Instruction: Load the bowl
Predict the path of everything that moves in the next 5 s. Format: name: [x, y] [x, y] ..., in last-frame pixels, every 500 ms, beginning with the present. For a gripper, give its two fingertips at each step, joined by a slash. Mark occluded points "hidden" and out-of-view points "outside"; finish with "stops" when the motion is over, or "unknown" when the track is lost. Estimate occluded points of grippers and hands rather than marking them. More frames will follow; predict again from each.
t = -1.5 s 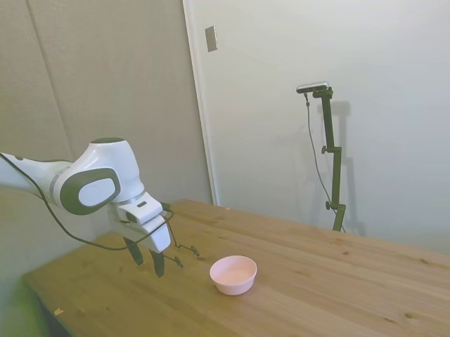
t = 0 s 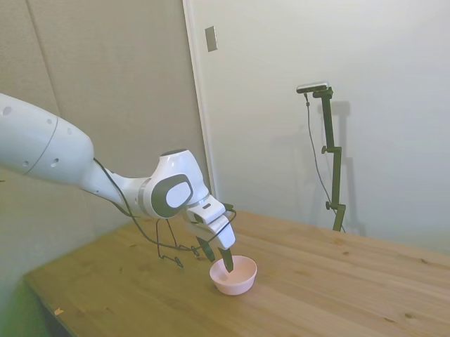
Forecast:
pink bowl: [233, 275] [233, 275] [233, 275] [218, 259] [200, 239] [186, 225] [176, 222] [172, 230] [172, 234] [174, 237] [174, 239]
gripper: [230, 267]/[214, 258] [232, 275]/[216, 265] [227, 273]/[216, 265] [222, 269]/[217, 266] [205, 245]/[205, 245] [175, 215]/[175, 215] [162, 211]/[162, 211] [160, 217]/[160, 217] [162, 221]/[162, 221] [164, 224]/[164, 224] [165, 226]/[165, 226]

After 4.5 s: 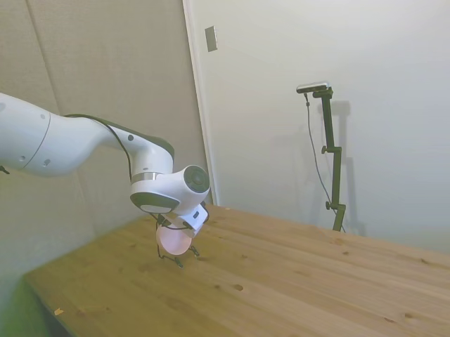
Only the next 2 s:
gripper: [164, 224]/[164, 224] [165, 226]/[165, 226] [168, 228]/[164, 226] [172, 226]/[160, 217] [170, 229]/[150, 212]

